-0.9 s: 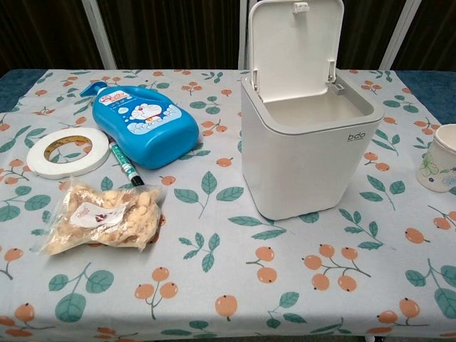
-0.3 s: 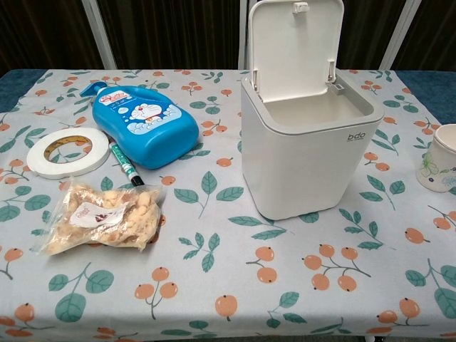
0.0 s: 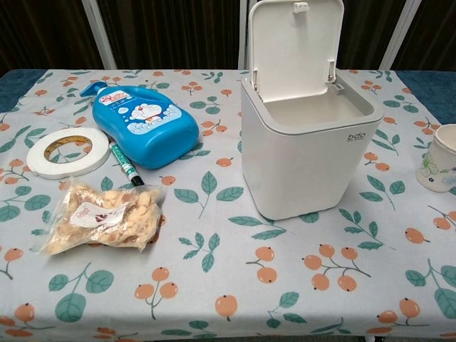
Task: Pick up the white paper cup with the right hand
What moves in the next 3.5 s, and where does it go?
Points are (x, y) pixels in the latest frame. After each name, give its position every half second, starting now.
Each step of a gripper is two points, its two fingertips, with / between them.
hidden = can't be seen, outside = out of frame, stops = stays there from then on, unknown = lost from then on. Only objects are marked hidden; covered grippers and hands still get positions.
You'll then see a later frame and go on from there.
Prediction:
white floral paper cup: (444, 158) (444, 158) (445, 159) (446, 138) (438, 83) (389, 26) (324, 104) hidden
black robot gripper: outside (423, 114)/(455, 133) (424, 120)/(435, 133) (434, 106)/(447, 113) (440, 98)/(455, 101) (398, 4)/(415, 15) (359, 78)/(363, 81) outside

